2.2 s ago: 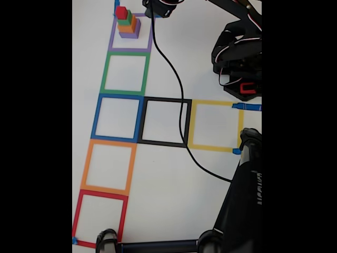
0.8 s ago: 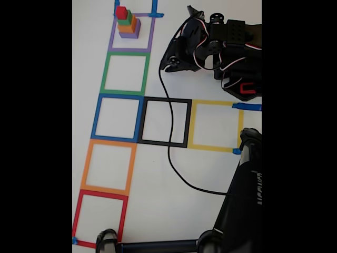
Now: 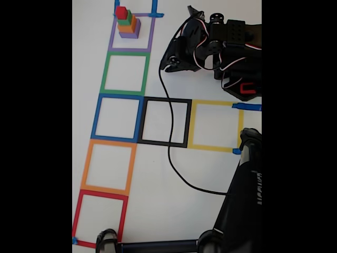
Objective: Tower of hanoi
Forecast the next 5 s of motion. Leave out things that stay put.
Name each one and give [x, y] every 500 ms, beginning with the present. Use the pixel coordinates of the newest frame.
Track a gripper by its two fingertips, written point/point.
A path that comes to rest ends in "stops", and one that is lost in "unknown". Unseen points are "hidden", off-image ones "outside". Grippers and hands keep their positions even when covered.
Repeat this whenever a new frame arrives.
black robot gripper: [161, 69]/[165, 71] [162, 68]/[167, 70] [149, 26]/[145, 32] [146, 13]/[138, 22] [143, 0]/[131, 12] [134, 0]/[120, 15] [130, 1]/[115, 21] [126, 3]/[112, 25] [122, 5]/[110, 29] [120, 7]/[111, 23] [120, 8]/[114, 19]

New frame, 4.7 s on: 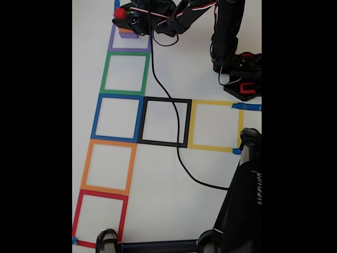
small red cube: [120, 14] [121, 13] [121, 6] [122, 2] [127, 4] [128, 25] [128, 50] [128, 62] [127, 65] stops
black robot gripper: [120, 8]/[112, 21] [120, 7]/[115, 18] [121, 3]/[118, 11] [122, 0]/[121, 7] [126, 1]/[125, 12] [127, 21]/[125, 32] [126, 45]/[124, 57] [125, 56]/[122, 68] [122, 57]/[119, 71] [120, 58]/[117, 73] [116, 42]/[114, 50]

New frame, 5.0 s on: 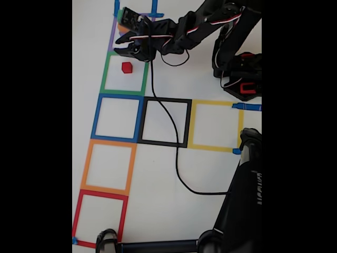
green cube: [125, 17] [125, 17] [125, 17] [125, 17] [125, 17] [125, 17] [125, 17] [124, 17] [122, 16] [122, 15] [135, 6]
black robot gripper: [116, 42]/[114, 50] [144, 9]/[143, 13] outside outside [134, 0]/[119, 19] [132, 2]/[117, 28] [127, 8]/[114, 33] [127, 10]/[117, 27] [126, 10]/[118, 23] [126, 7]/[118, 21] [139, 2]/[134, 13]

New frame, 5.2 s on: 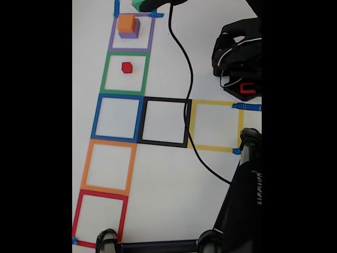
green cube: [140, 3] [142, 18] [130, 59] [118, 91] [119, 101] [122, 105] [123, 108] stops
black robot gripper: [144, 0]/[140, 9] [144, 8]/[142, 28] [130, 48]/[130, 69] [117, 83]/[119, 100] [117, 93]/[120, 109] [120, 97]/[122, 113] [121, 100]/[124, 115] [121, 102]/[126, 123] [114, 90]/[117, 105] [123, 60]/[124, 68] [145, 26]/[146, 30]

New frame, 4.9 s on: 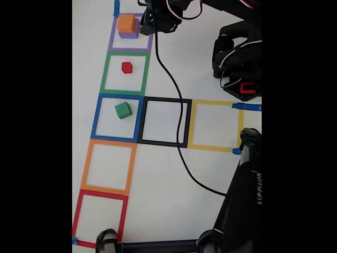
small red cube: [127, 67] [127, 67] [127, 67] [127, 67] [127, 67] [127, 67] [127, 67] [126, 67] [124, 65] [132, 53] [160, 30]
black robot gripper: [141, 29]/[142, 33] [162, 14]/[163, 18] [141, 26]/[137, 42] [134, 36]/[128, 60] [131, 46]/[125, 70] [128, 53]/[123, 73] [125, 59]/[122, 75] [123, 61]/[121, 73] [121, 59]/[119, 71] [130, 48]/[130, 62] [154, 25]/[157, 42]

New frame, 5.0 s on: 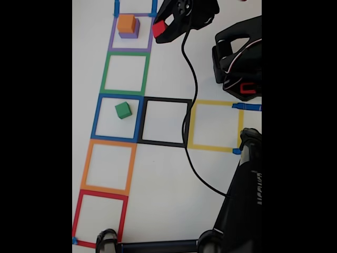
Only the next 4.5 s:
small red cube: [160, 30] [135, 72] [122, 96] [116, 105] [119, 104] [120, 105] [121, 106] stops
black robot gripper: [154, 25]/[157, 42] [130, 67]/[133, 81] [116, 91]/[119, 104] [111, 100]/[113, 112] [113, 99]/[115, 112] [115, 99]/[117, 112] [116, 100]/[118, 113] [115, 102]/[120, 120] [106, 97]/[110, 111] [124, 46]/[126, 53]

